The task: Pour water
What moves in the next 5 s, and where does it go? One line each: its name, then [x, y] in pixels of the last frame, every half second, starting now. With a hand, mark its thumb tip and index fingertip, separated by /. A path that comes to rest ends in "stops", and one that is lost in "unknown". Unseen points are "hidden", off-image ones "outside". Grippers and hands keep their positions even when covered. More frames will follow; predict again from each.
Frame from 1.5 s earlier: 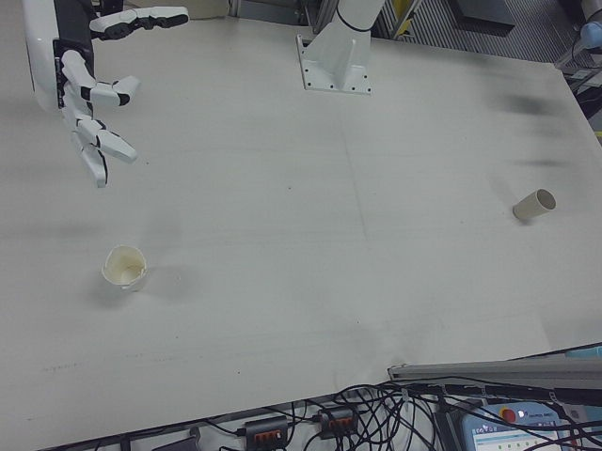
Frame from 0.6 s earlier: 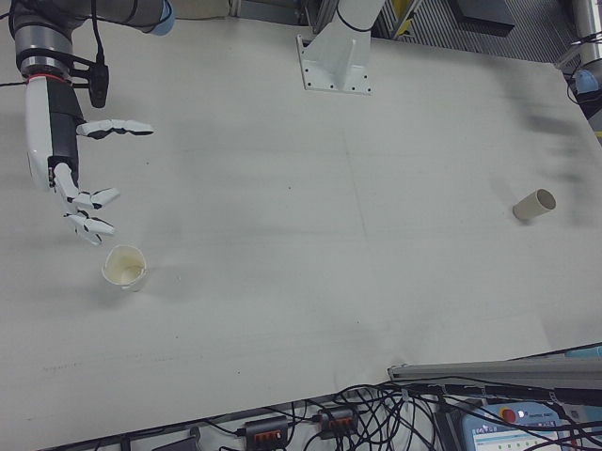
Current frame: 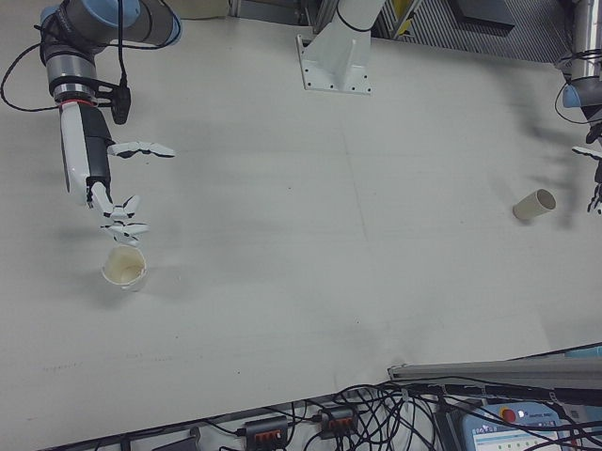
left robot hand: [174, 154]/[138, 197] [132, 153]/[99, 194] [91, 152]/[60, 190] [49, 150]/[22, 187] [48, 152]/[21, 189] [47, 149]/[20, 192] [45, 147]/[17, 194] [42, 145]/[13, 196] [39, 145]/[9, 199] [29, 162]/[5, 215] [20, 178]/[1, 231]
right robot hand: [573, 148]/[600, 208] [560, 158]/[588, 216] [548, 167]/[576, 224] [536, 176]/[564, 232] [529, 179]/[557, 231] [522, 181]/[543, 230] [519, 185]/[538, 226] [518, 190]/[537, 221] [518, 194]/[537, 216] [522, 197]/[540, 215] [526, 199]/[543, 214]

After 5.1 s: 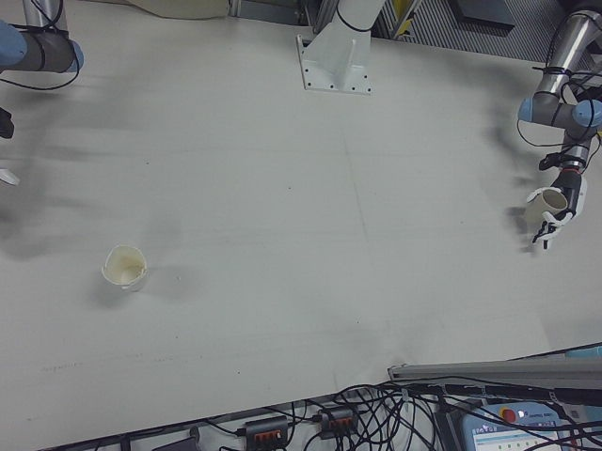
white paper cup: [125, 268] [125, 268] [125, 268] [125, 268] [129, 266] [135, 264] [139, 262] hidden hidden hidden hidden
beige paper cup: [545, 207] [546, 204] [548, 201] [549, 200] [551, 200] [555, 199] [542, 196] [503, 192] [464, 187] [440, 184] hidden
left robot hand: [18, 182]/[0, 235] [59, 201]/[30, 258] [101, 220]/[60, 282] [127, 232]/[95, 290] [142, 239]/[121, 290] [148, 242]/[138, 284] [194, 228]/[198, 261] [297, 189]/[315, 212] [399, 150]/[432, 163] [455, 134]/[493, 142] [442, 152]/[469, 164]
right robot hand: [527, 200]/[544, 214] [528, 198]/[545, 212] [529, 196]/[546, 210] [529, 195]/[547, 209] [531, 194]/[550, 208] [534, 194]/[554, 207] [521, 191]/[540, 206] [484, 184]/[499, 204] [447, 178]/[459, 201] [423, 174]/[432, 200] [416, 176]/[424, 201]

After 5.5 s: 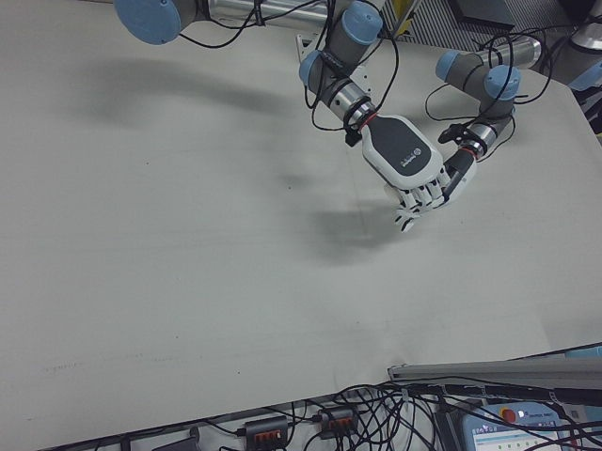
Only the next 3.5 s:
white paper cup: [412, 182] [351, 106] [291, 30] [89, 141] [75, 221] [107, 257] [94, 243] [84, 233]
beige paper cup: hidden hidden [456, 188] [527, 191] [569, 184] [589, 177] stops
left robot hand: [429, 169]/[446, 185] [369, 88]/[387, 112] [309, 8]/[329, 38] [112, 121]/[98, 161] [100, 205]/[77, 243] [132, 241]/[101, 286] [119, 217]/[60, 294] [109, 199]/[30, 300]
right robot hand: [410, 177]/[418, 201] [425, 177]/[433, 199] [441, 177]/[449, 197] [510, 182]/[525, 201] [555, 176]/[573, 194] [577, 169]/[595, 187] stops

